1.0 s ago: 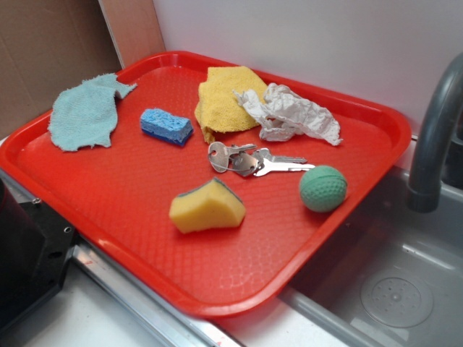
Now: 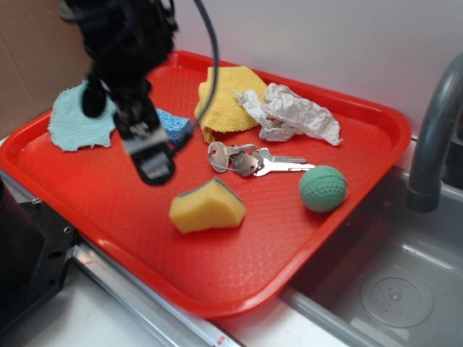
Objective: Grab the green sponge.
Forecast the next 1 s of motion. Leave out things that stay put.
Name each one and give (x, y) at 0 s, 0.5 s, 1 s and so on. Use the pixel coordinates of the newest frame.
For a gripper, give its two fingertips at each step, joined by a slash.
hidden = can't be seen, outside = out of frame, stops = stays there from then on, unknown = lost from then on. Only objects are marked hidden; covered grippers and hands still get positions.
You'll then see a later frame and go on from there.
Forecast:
yellow sponge with green scouring side: (208, 207) (208, 207) (165, 175)
robot's right gripper: (151, 125)/(164, 165) (215, 193)/(227, 238) (175, 163)/(183, 186)

